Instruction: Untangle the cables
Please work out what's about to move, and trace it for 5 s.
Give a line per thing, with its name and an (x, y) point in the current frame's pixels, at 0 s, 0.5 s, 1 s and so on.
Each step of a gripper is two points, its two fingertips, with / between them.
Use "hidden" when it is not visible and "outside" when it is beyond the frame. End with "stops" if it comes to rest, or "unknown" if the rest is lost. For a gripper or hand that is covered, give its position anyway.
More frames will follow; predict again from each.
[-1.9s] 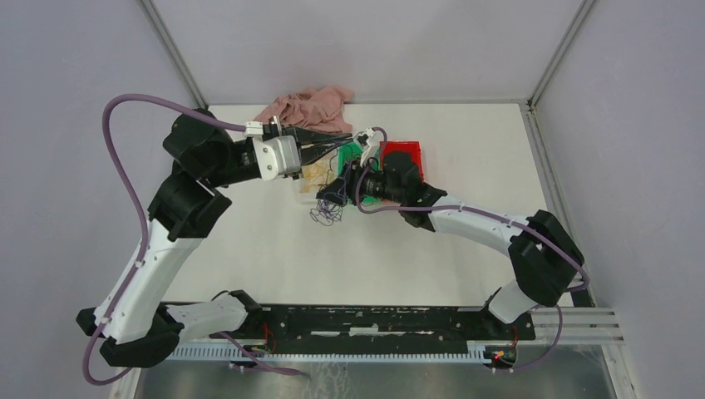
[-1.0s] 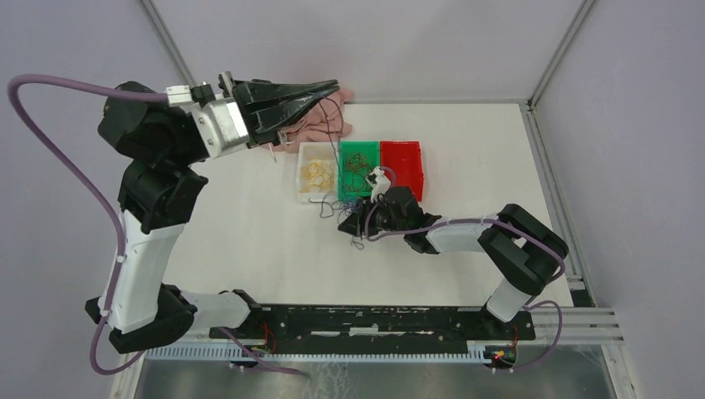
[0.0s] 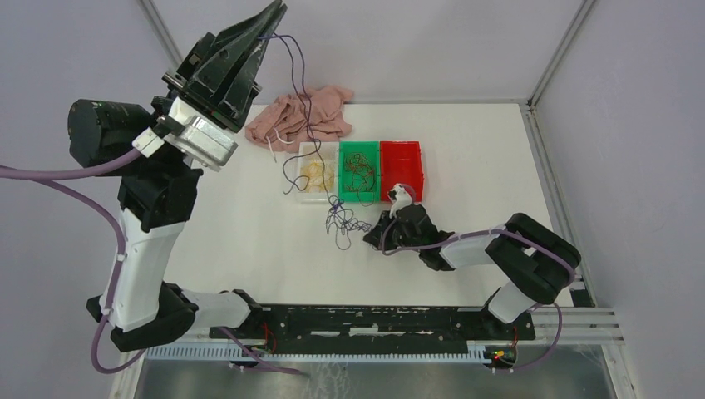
thin purple cable: (304, 136) (292, 94) (282, 96) (298, 117) (315, 138) (328, 155) (317, 140) (299, 130) (295, 119) (301, 136) (315, 140)
thin purple cable: (343, 224) (349, 186) (351, 183) (348, 198) (344, 213) (341, 227) (332, 224) (324, 230) (341, 233) (333, 247) (326, 240)
thin purple cable: (349, 224) (358, 193) (361, 193) (352, 202) (343, 211) (335, 219) (333, 216) (327, 224) (344, 229) (335, 245) (326, 229)
robot's left gripper: (284, 1)/(284, 1) outside outside (330, 61)/(330, 61) (330, 72)/(330, 72) (325, 69)/(325, 69) (326, 54)/(326, 54) (271, 2)/(271, 2) outside (278, 25)/(278, 25) (297, 33)/(297, 33)
robot's right gripper: (365, 237)/(365, 237) (388, 236)/(388, 236) (399, 235)/(409, 238) (363, 219)/(383, 206) (323, 194)/(336, 180) (313, 193)/(316, 190) (322, 211)/(324, 209) (333, 224)/(336, 223) (348, 234)/(348, 234) (346, 223)/(357, 216) (332, 218)/(341, 210)

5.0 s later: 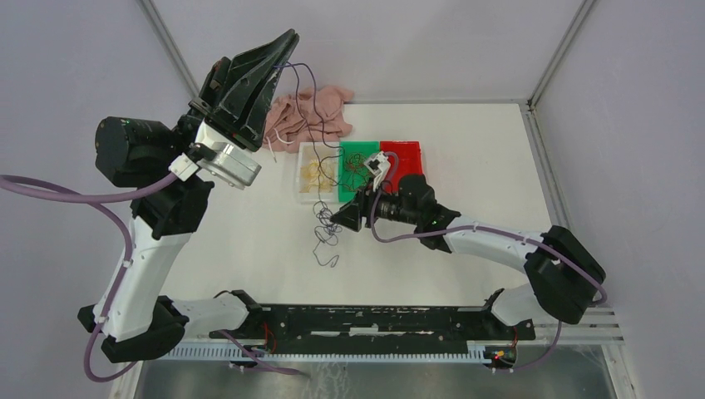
thin purple cable: (316, 140) (303, 144) (308, 139) (304, 140) (307, 139) (302, 141) (306, 136) (300, 137) (289, 133) (330, 131) (376, 125)
thin purple cable: (326, 240) (321, 238) (322, 244) (322, 243) (322, 243) (322, 241) (320, 239) (328, 244) (337, 247) (339, 252) (339, 255)
thin purple cable: (326, 229) (318, 226) (319, 234) (318, 232) (317, 232) (318, 230) (315, 227) (330, 235) (350, 241) (354, 253) (354, 259)
robot's left gripper: (297, 33)/(297, 33) (296, 33)/(296, 33) (289, 30)/(289, 30) (289, 30)/(289, 30) (289, 30)/(289, 30) (289, 30)/(289, 30) (287, 30)/(287, 30) (277, 25)/(277, 25) (261, 7)/(261, 7) (324, 37)/(324, 37) (398, 61)/(398, 61)
robot's right gripper: (331, 218)/(339, 210) (323, 216)/(328, 212) (320, 216)/(329, 209) (339, 227)/(349, 219) (328, 229)/(336, 217) (316, 218)/(322, 209) (310, 211)/(310, 211) (328, 217)/(328, 217) (357, 233)/(357, 233) (358, 215)/(376, 205) (389, 166)/(411, 165)

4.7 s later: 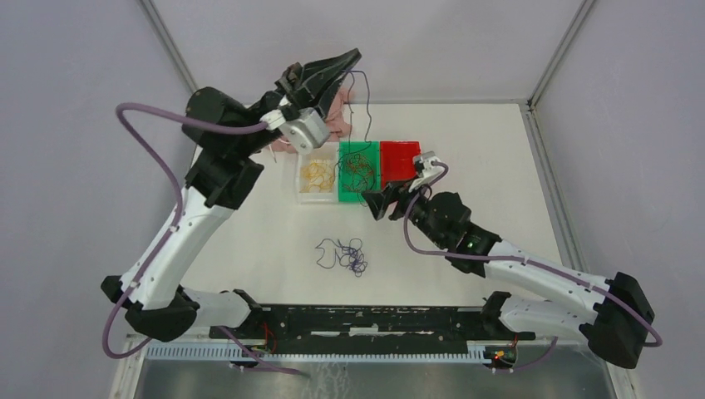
thin purple cable: (356, 130) (394, 121) (414, 121) (411, 136) (410, 157) (403, 175) (403, 176) (405, 177) (409, 178) stops
robot's left gripper: (361, 52)/(361, 52) (413, 65)/(413, 65) (425, 70)/(425, 70) (423, 88)/(423, 88) (418, 112)/(418, 112) (407, 135)/(407, 135) (403, 156)/(403, 157) (390, 136)/(394, 160) (359, 139)/(367, 162) (305, 118)/(325, 133) (284, 130)/(306, 140)
robot's right gripper: (363, 190)/(385, 182) (411, 164)/(430, 167) (436, 173)/(453, 180) (443, 174)/(458, 182) (448, 176)/(461, 184) (446, 179)/(456, 186) (448, 179)/(456, 185) (436, 179)/(444, 185) (425, 164)/(434, 169) (436, 172)/(450, 179) (433, 186)/(443, 190)

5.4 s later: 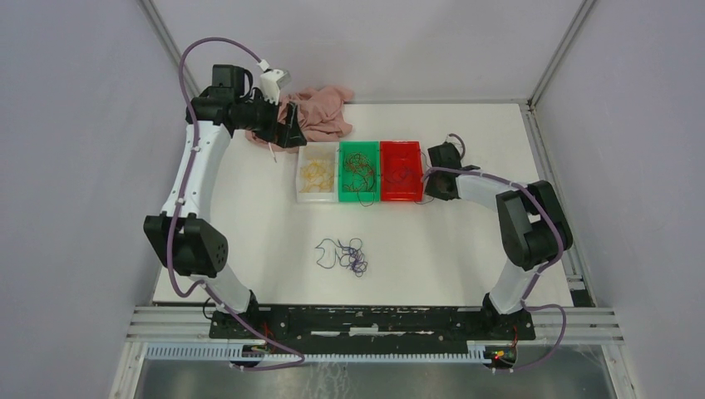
robot's left gripper: (284, 133)/(305, 142) (272, 137)/(297, 146) (263, 138)/(290, 146) (264, 140)/(290, 148) (263, 140)/(290, 148) (263, 138)/(290, 145) (262, 136)/(289, 144) stops
robot's right gripper: (432, 192)/(437, 193) (439, 184)/(439, 184) (417, 159)/(418, 160) (433, 168)/(449, 169) (438, 177)/(449, 173) (437, 166)/(440, 164) (439, 154)/(439, 154) (409, 148)/(409, 148) (408, 173)/(408, 173) (399, 173)/(411, 169) (401, 151)/(412, 148)

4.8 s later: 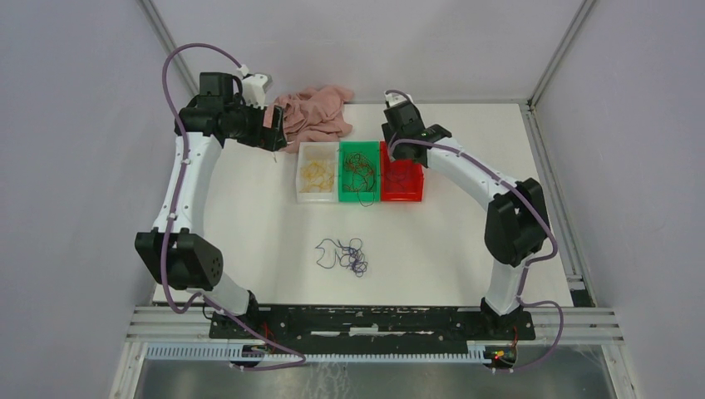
thin purple cable: (339, 255) (339, 255) (339, 255) (339, 255) (339, 255) (341, 255) (342, 238) (319, 245) (314, 240) (320, 244) (319, 236)
thin purple cable: (354, 259) (354, 259) (354, 259) (354, 259) (354, 259) (354, 259) (349, 246) (317, 255) (312, 248) (320, 257) (318, 251)
robot's left gripper: (257, 136)/(285, 143) (256, 136)/(284, 143) (256, 135)/(283, 144) (273, 169)/(294, 185) (276, 181)/(295, 200) (262, 166)/(284, 184) (269, 181)/(286, 205) (290, 205)/(297, 235) (315, 228)/(316, 246) (316, 232)/(316, 232) (317, 210)/(317, 210)
robot's right gripper: (398, 152)/(415, 147) (411, 159)/(411, 159) (402, 162)/(411, 161) (391, 153)/(421, 153) (324, 256)/(338, 245) (317, 257)/(325, 252) (323, 230)/(323, 230) (316, 231)/(316, 231) (307, 231)/(307, 231) (313, 220)/(316, 217) (344, 208)/(358, 200)

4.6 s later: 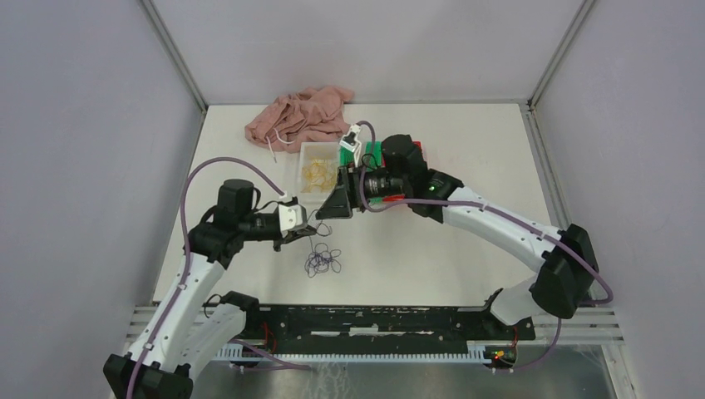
thin purple cable: (322, 247) (318, 232) (314, 217) (312, 209) (313, 215) (308, 216) (316, 201) (320, 194) (309, 165) (262, 109) (144, 35)
thin purple cable: (323, 261) (317, 247) (311, 233) (308, 227) (309, 234) (301, 238) (315, 228) (338, 230) (360, 228) (377, 238) (399, 243)
robot's left gripper: (315, 231)/(315, 231) (318, 205)/(318, 205) (321, 198)/(321, 198) (322, 198)/(322, 198) (322, 198)/(322, 198) (323, 195)/(323, 195) (324, 184)/(324, 184) (314, 163)/(314, 163) (285, 113)/(285, 113) (212, 37)/(212, 37) outside
robot's right gripper: (318, 214)/(325, 207) (343, 214)/(357, 206) (318, 228)/(331, 222) (312, 215)/(327, 210) (315, 220)/(327, 218) (301, 222)/(313, 220) (311, 223)/(321, 222) (352, 246)/(362, 244) (378, 245)/(378, 245) (399, 247)/(399, 247) (425, 245)/(425, 245)

